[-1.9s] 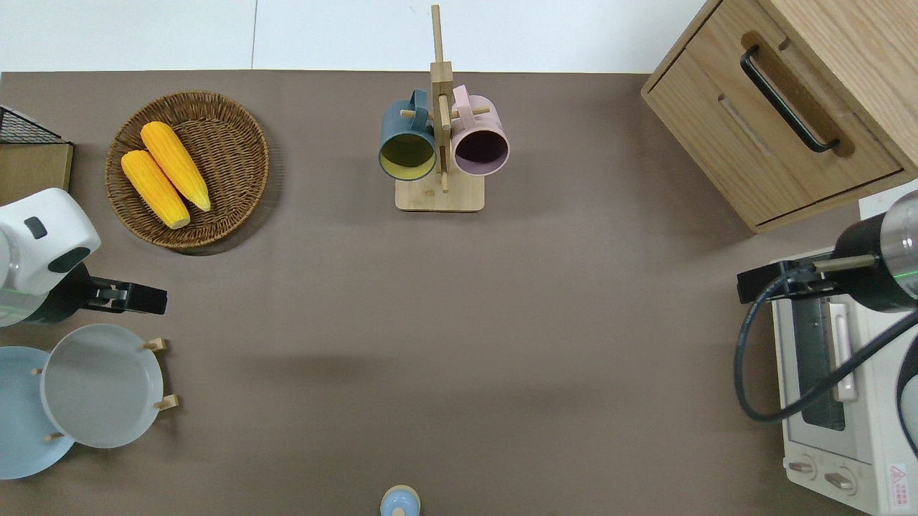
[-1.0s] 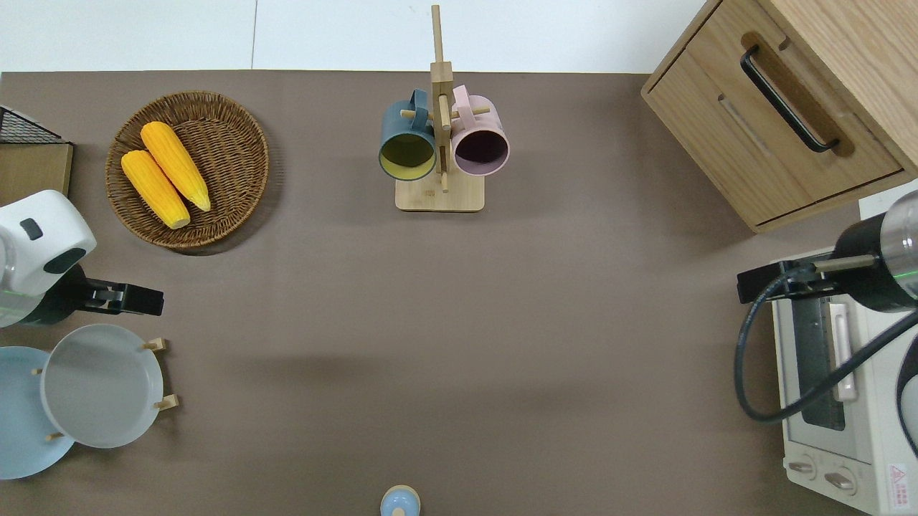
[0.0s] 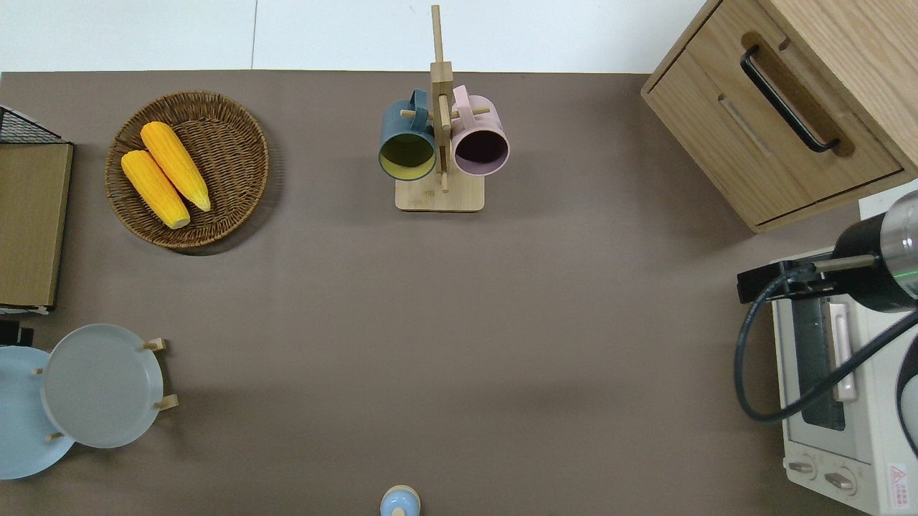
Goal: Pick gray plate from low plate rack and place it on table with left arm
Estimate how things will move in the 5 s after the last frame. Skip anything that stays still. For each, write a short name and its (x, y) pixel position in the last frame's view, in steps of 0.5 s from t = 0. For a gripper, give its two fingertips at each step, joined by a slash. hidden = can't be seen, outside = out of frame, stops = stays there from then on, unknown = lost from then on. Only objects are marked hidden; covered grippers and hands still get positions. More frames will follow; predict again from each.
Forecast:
left gripper: (17, 334)/(32, 337) (44, 354)/(56, 358) (77, 369)/(85, 371) (96, 376)/(102, 377) (86, 378)/(93, 378) (85, 377)/(88, 378) (85, 377)/(87, 378) (72, 377)/(75, 378) (75, 374)/(78, 376) stops

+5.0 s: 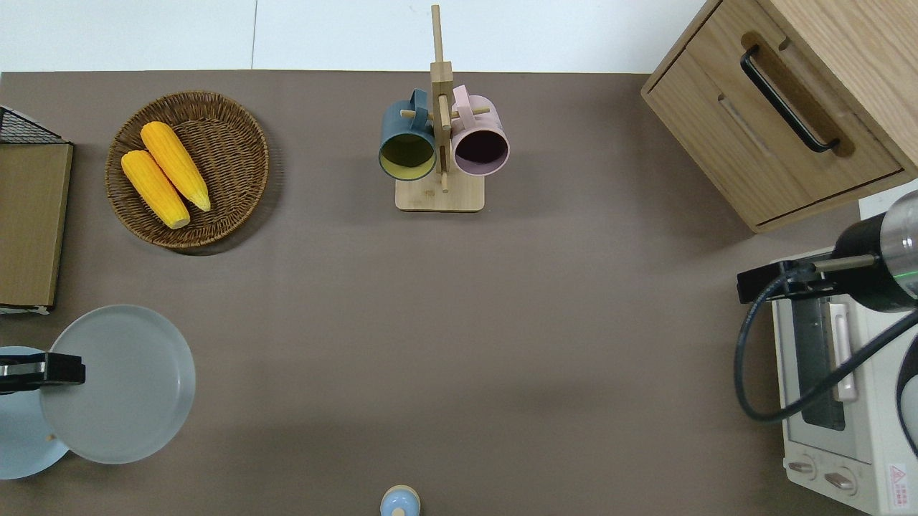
gray plate: (118, 384) (162, 388) (222, 397) (270, 408) (275, 410) (277, 408) (280, 407) (298, 406) stops
left gripper: (80, 370)/(85, 373) (122, 372)/(129, 376) (184, 380)/(191, 385) (238, 392)/(244, 396) (245, 395)/(250, 398) (246, 394)/(253, 397) (242, 394)/(258, 397) (246, 390)/(262, 393) (217, 368)/(231, 371) (189, 347)/(201, 350) (156, 333)/(168, 336)

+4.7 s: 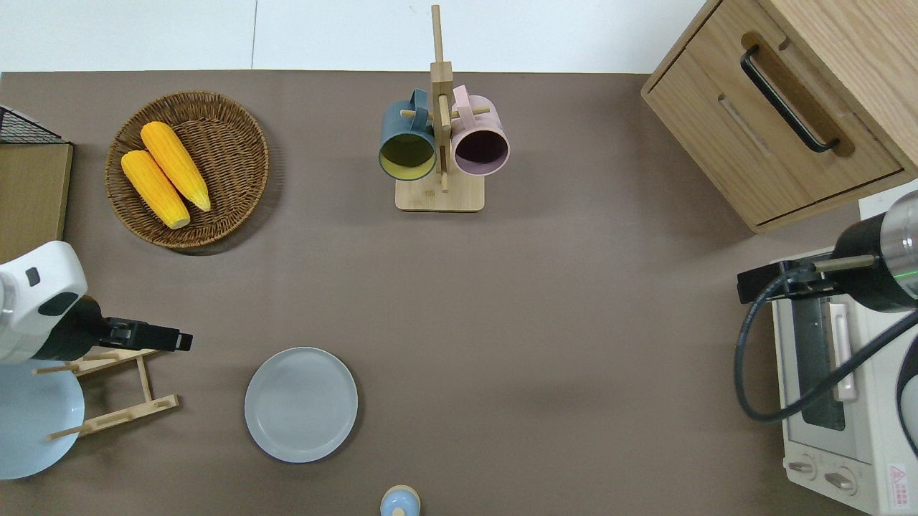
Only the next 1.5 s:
left gripper: (179, 340)/(191, 343) (145, 329)/(156, 333) (111, 318)/(121, 324) (79, 308)/(89, 315)

